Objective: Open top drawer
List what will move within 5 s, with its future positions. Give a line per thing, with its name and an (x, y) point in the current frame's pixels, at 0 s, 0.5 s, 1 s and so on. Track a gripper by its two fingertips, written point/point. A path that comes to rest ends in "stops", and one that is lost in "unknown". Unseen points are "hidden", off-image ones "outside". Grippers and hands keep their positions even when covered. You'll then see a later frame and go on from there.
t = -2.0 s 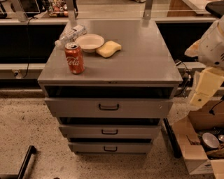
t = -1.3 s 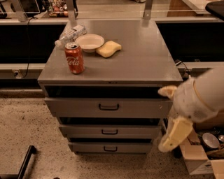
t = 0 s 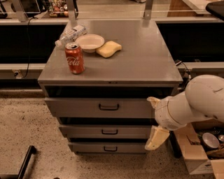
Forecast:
grey top drawer: (109, 104) (109, 104) (109, 104) (109, 104) (109, 104) (108, 106) (108, 108) (108, 108) (109, 108) stops
white robot gripper with yellow fingers: (148, 99)/(148, 148) (145, 93)/(144, 138) (145, 92)/(143, 132) (144, 92)/(142, 128) (142, 96)/(139, 122) (140, 101)/(139, 127) (138, 105)/(139, 128) (140, 104)/(141, 137) (142, 106)/(145, 148) (145, 110)/(149, 161) (142, 107)/(148, 157)

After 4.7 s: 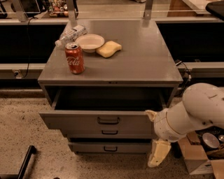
grey top drawer: (109, 110) (109, 110) (109, 110) (109, 110) (109, 111) (109, 116) (108, 118) stops
white robot gripper with yellow fingers: (146, 112)/(151, 165) (140, 104)/(146, 154) (135, 99)/(141, 143) (135, 103)/(140, 141) (135, 111)/(138, 138) (135, 119)/(139, 148) (136, 117)/(141, 150) (137, 112)/(142, 144) (137, 110)/(140, 130) (137, 108)/(139, 115) (134, 113)/(135, 116)

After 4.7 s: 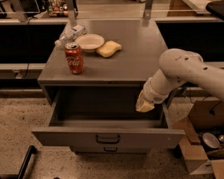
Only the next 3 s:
grey top drawer: (108, 119) (108, 119) (108, 119) (108, 124) (107, 128) (107, 131) (107, 131)
white robot gripper with yellow fingers: (137, 108)/(138, 110) (133, 117)/(134, 119) (129, 126)/(131, 129) (129, 134)/(131, 136) (132, 140)/(134, 143) (134, 142)/(136, 146) (134, 137)/(137, 140)

